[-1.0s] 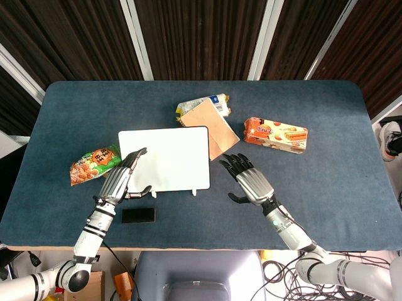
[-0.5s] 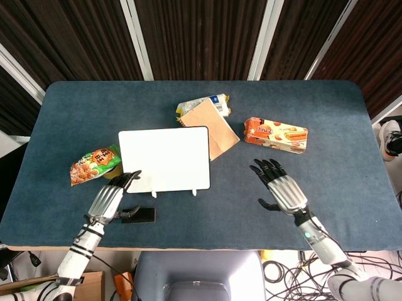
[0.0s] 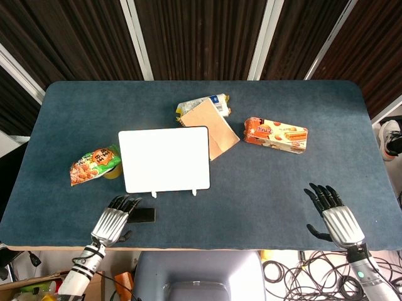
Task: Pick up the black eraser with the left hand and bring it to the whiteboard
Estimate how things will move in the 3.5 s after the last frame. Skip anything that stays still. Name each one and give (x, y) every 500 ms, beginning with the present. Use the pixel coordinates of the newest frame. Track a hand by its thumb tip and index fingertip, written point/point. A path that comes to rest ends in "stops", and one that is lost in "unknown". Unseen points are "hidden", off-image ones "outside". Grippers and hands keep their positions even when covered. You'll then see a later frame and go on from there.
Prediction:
black eraser: (138, 215) (138, 215) (139, 214) (140, 190) (138, 165) (143, 162) (145, 162) (148, 163)
left robot hand: (131, 231)/(141, 199) (133, 228)/(139, 203) (134, 224)/(138, 203) (137, 201)/(135, 181) (136, 174)/(134, 156) (140, 171)/(139, 152) (143, 172)/(141, 153) (152, 177)/(146, 150)
right robot hand: (307, 225)/(305, 189) (311, 226)/(308, 191) (312, 227)/(309, 191) (313, 227)/(310, 191) (314, 226)/(311, 191) stops

